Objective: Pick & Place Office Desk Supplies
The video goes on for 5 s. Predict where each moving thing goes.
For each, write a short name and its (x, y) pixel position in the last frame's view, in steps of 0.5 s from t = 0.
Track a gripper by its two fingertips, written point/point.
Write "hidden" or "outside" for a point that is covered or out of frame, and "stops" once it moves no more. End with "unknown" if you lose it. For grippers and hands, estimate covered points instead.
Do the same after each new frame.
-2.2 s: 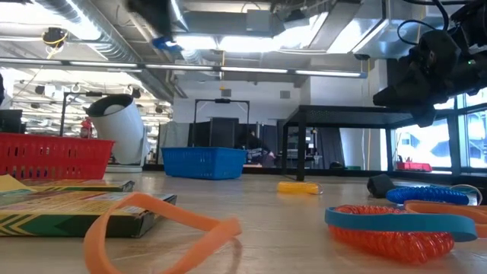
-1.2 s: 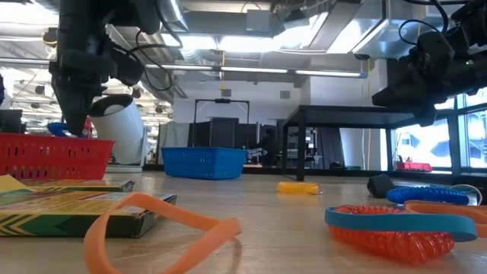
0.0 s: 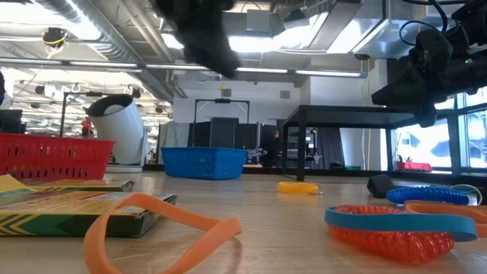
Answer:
yellow spiral coil keychain: (298, 188) (298, 188) (298, 188) (290, 139) (252, 105) (168, 94) (91, 100) (23, 130) hidden hidden hidden
robot's left gripper: (236, 78)/(240, 70) (298, 144)/(303, 141) (285, 208)/(288, 212) (283, 191)/(283, 191) (290, 37)/(291, 36) (232, 32)/(233, 30) (81, 115)/(83, 115) (44, 133)/(49, 134) (76, 114)/(85, 113) (145, 86)/(154, 82) (186, 69)/(196, 60)
robot's right gripper: (372, 98)/(372, 101) (372, 96)/(372, 100) (373, 97)/(373, 101) (373, 99)/(373, 103) (374, 101)/(374, 104) (374, 101)/(374, 104) (373, 101)/(373, 105) (372, 102)/(373, 105) (372, 109)/(373, 112) (377, 76)/(374, 80) (407, 96)/(381, 107)

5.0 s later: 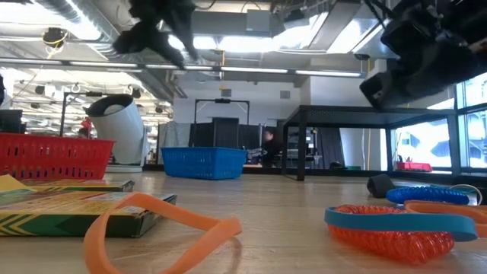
wide black band: (381, 186) (380, 186) (375, 185) (341, 155) (269, 89) (253, 50) (256, 46) (260, 42) (255, 52) (243, 72) hidden
robot's left gripper: (186, 69)/(196, 60) (226, 36)/(235, 23) (229, 33)/(238, 20) (232, 30)/(240, 17) (237, 26)/(245, 8) (235, 28)/(240, 22) (233, 34)/(239, 31) (257, 42)/(263, 37) (260, 35)/(260, 35) (248, 60)/(249, 60) (217, 131)/(217, 131)
robot's right gripper: (407, 96)/(381, 107) (403, 158)/(368, 153) (382, 198)/(357, 189) (349, 175)/(347, 174) (270, 94)/(270, 94) (251, 55)/(251, 55) (255, 58)/(254, 58) (253, 46)/(253, 46) (256, 49)/(255, 49) (277, 31)/(273, 36) (359, 29)/(352, 40)

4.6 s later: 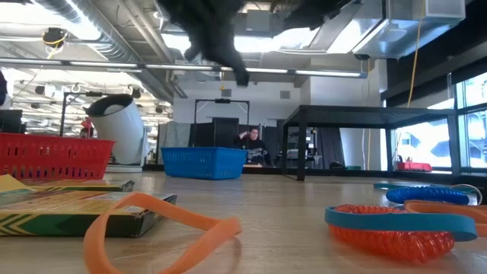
teal rubber wristband: (396, 186) (396, 186) (396, 186) (396, 186) (396, 186) (396, 186) (395, 186) (357, 119) (320, 52) hidden hidden
robot's left gripper: (244, 74)/(244, 74) (214, 141)/(214, 141) (209, 147)/(211, 147) (201, 130)/(210, 130) (208, 101)/(217, 98) (208, 100)/(218, 96) (210, 97)/(219, 93) (211, 94)/(220, 90) (251, 67)/(258, 59) (294, 2)/outside outside
robot's right gripper: (289, 22)/(284, 28) (368, 44)/(363, 53) (406, 135)/(405, 137) (388, 155)/(391, 158) (391, 159)/(389, 164) (390, 185)/(381, 184) (386, 194)/(380, 191) (381, 183)/(380, 183) (291, 47)/(291, 48) outside outside

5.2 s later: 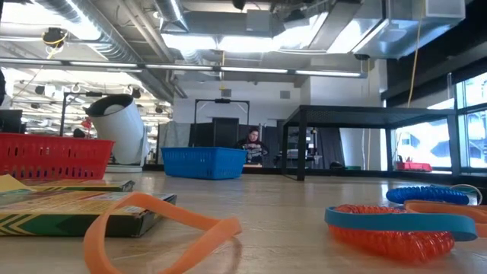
teal rubber wristband: hidden hidden hidden hidden (212, 91) (210, 115) (207, 139) hidden hidden hidden hidden
robot's left gripper: outside outside outside (268, 50)/(268, 50) (210, 101)/(210, 101) (203, 136)/(203, 136) (201, 138)/(204, 138) (198, 131)/(204, 132) (201, 116)/(208, 115) (203, 108)/(211, 106) (226, 84)/(234, 79)
robot's right gripper: outside outside outside outside (389, 47)/(382, 65) (440, 146)/(439, 150) (439, 161)/(442, 165) (441, 153)/(435, 160) (449, 187)/(436, 186) (448, 198)/(437, 194) (444, 197)/(444, 196)

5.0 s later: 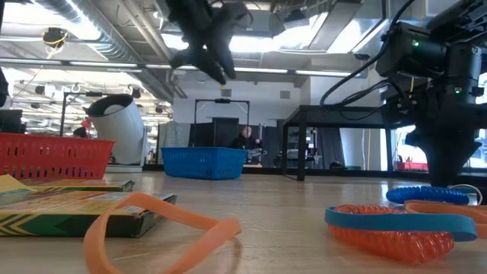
teal rubber wristband: (449, 189) (386, 122) (330, 41) hidden hidden hidden hidden (224, 88) (217, 136) hidden hidden
robot's left gripper: (226, 84)/(234, 79) (244, 53)/(250, 46) (248, 44)/(256, 33) outside outside outside outside (226, 98)/(226, 97) (209, 150)/(209, 150) (195, 149)/(199, 150) (187, 127)/(194, 128)
robot's right gripper: (444, 197)/(444, 196) (372, 124)/(372, 124) (301, 14)/(301, 15) outside outside outside outside outside/(308, 3) (394, 94)/(394, 104) (462, 153)/(466, 161) outside

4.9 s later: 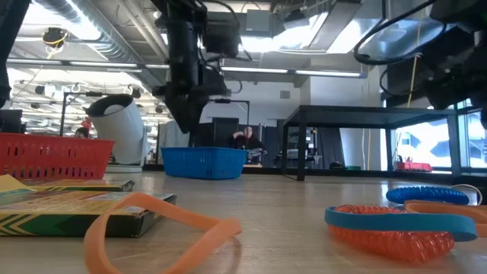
teal rubber wristband: hidden hidden hidden hidden (363, 108) (314, 40) (310, 15) (308, 7) (308, 10) (276, 53) (248, 86)
robot's left gripper: (186, 133)/(192, 134) (194, 97)/(202, 95) (228, 69)/(235, 63) (249, 46)/(255, 39) (255, 48)/(264, 37) (287, 37)/(300, 17) (313, 13)/outside (311, 16)/(320, 2) (316, 9)/(316, 9) (288, 53)/(288, 53) (214, 117)/(214, 117)
robot's right gripper: outside outside outside (462, 181)/(462, 181) (342, 99)/(342, 99) (306, 21)/(306, 21) (306, 5)/(306, 6) outside outside outside/(313, 14) (368, 77)/(363, 98)

